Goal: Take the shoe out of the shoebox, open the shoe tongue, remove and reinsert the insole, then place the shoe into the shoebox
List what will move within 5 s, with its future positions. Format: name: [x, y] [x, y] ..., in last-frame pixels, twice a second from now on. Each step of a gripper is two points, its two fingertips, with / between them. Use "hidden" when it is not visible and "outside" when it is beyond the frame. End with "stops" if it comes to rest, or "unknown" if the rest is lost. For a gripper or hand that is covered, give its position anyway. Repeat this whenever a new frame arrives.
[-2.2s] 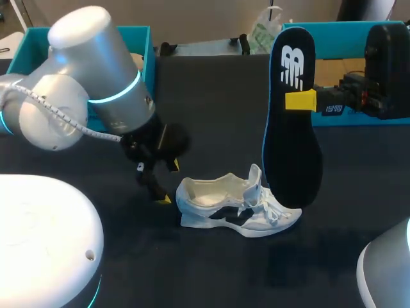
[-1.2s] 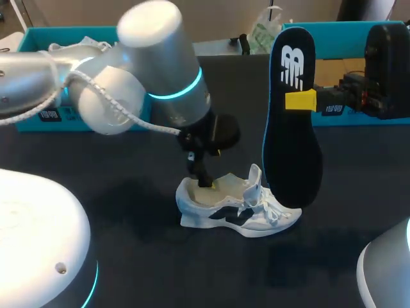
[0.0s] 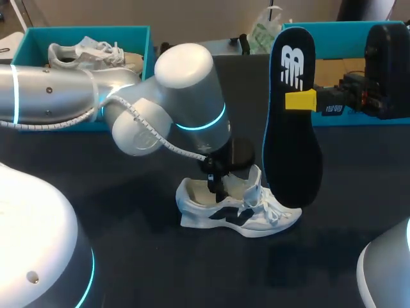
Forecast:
white sneaker: [236, 204] [236, 204] [236, 205] [235, 202] [219, 199] [206, 197] [209, 204] [213, 212] [219, 213] stops
robot's left gripper: [226, 178]/[226, 203] [228, 182]/[228, 199] [230, 191]/[229, 193] [229, 187]/[228, 188] [220, 180]/[219, 181] [209, 183]/[208, 183] [211, 193]/[209, 193] [221, 202]/[220, 202] [231, 202]/[230, 202] [250, 192]/[228, 194] [261, 152]/[226, 165]

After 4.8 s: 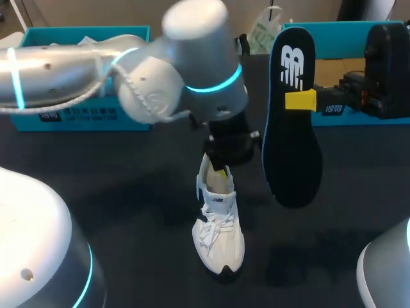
black and blue insole: [292, 120] [292, 120] [292, 120] [295, 117] [296, 107] [289, 98] [279, 93] [269, 83] [250, 85] [238, 91] [233, 95]
robot's left gripper: [262, 167]/[228, 176] [251, 130]/[218, 149] [236, 117]/[210, 142] [229, 99]/[213, 125] [204, 86]/[203, 114] [199, 85]/[205, 112] [199, 86]/[205, 112] [198, 86]/[205, 112] [201, 84]/[206, 109] [210, 84]/[210, 106] [214, 88]/[211, 112]
robot's right gripper: [285, 102]/[284, 102] [285, 102]/[284, 102] [285, 102]/[284, 102] [285, 102]/[284, 102] [296, 84]/[295, 84] [281, 74]/[281, 74] [268, 71]/[268, 72] [256, 60]/[256, 60] [235, 65]/[235, 66] [228, 66]/[228, 67] [222, 72]/[222, 72]

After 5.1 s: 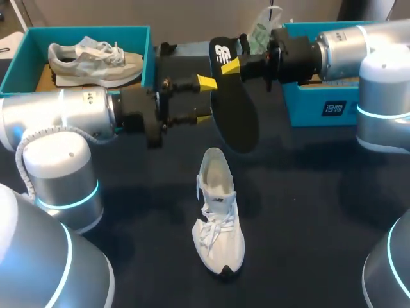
black and blue insole: [233, 96] [231, 102] [230, 103] [230, 103] [230, 102] [231, 100] [231, 100] [223, 102] [207, 107] [193, 104] [190, 97]
robot's left gripper: [215, 86]/[212, 111] [217, 86]/[215, 112] [219, 87]/[217, 114] [225, 90]/[223, 108] [226, 93]/[225, 102] [227, 93]/[226, 99] [227, 96]/[227, 99] [225, 98]/[225, 99] [201, 103]/[201, 105] [188, 101]/[188, 104] [186, 95]/[186, 98]
robot's right gripper: [222, 73]/[222, 74] [223, 77]/[223, 78] [223, 79]/[223, 79] [223, 78]/[223, 79] [223, 78]/[223, 79] [223, 78]/[223, 79] [223, 78]/[224, 79] [224, 74]/[224, 81] [235, 69]/[237, 97] stops

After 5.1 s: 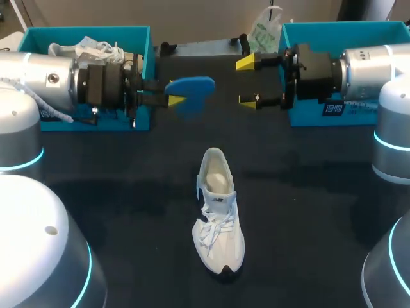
black and blue insole: [190, 95] [178, 88] [184, 94] [190, 101] [196, 108] [202, 114] stops
robot's left gripper: [186, 95]/[186, 97] [175, 92]/[174, 95] [185, 94]/[184, 95] [187, 96]/[187, 96] [192, 98]/[191, 96] [198, 102]/[198, 100] stops
robot's right gripper: [236, 69]/[239, 98] [236, 69]/[239, 98] [236, 69]/[239, 98] [236, 69]/[239, 98] [236, 69]/[239, 98] [235, 72]/[240, 101] [228, 59]/[244, 88] [208, 28]/[236, 57] [186, 20]/[227, 40] [172, 30]/[217, 37] [159, 36]/[204, 43]

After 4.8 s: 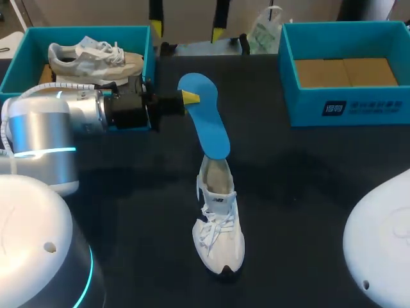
black and blue insole: [204, 115] [204, 116] [204, 116] [204, 116] [201, 112] [194, 102] [186, 91] [176, 79] [166, 66] [166, 65] [171, 70]
robot's left gripper: [199, 101]/[199, 100] [199, 101]/[199, 100] [199, 101]/[199, 100] [199, 101]/[199, 100] [199, 101]/[199, 100] [199, 98]/[198, 97] [184, 88]/[184, 87] [174, 79]/[174, 80] [163, 71]/[163, 73] [163, 76]/[163, 78] [170, 71]/[170, 73]
robot's right gripper: [163, 38]/[209, 43] [174, 32]/[218, 41] [200, 40]/[239, 60] [211, 52]/[240, 77] [224, 59]/[239, 91] [232, 63]/[234, 97] [233, 70]/[230, 103] stops

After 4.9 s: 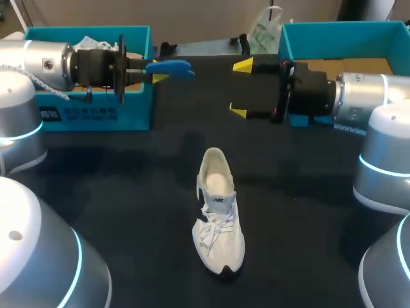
black and blue insole: [170, 69] [173, 72] [181, 77] [189, 83] [197, 88] [202, 96] [203, 99] stops
robot's left gripper: [170, 72]/[170, 75] [171, 70]/[171, 72] [176, 74]/[176, 76] [179, 78]/[180, 79] [192, 85]/[192, 86] [198, 95]/[198, 96] [198, 95]/[198, 97] stops
robot's right gripper: [233, 70]/[230, 105] [233, 71]/[230, 105] [233, 70]/[230, 105] [233, 70]/[230, 105] [227, 77]/[227, 108] [212, 86]/[216, 114] [206, 92]/[209, 119] [203, 97]/[208, 123] [202, 103]/[205, 115] [201, 106]/[204, 115] [201, 107]/[203, 112]

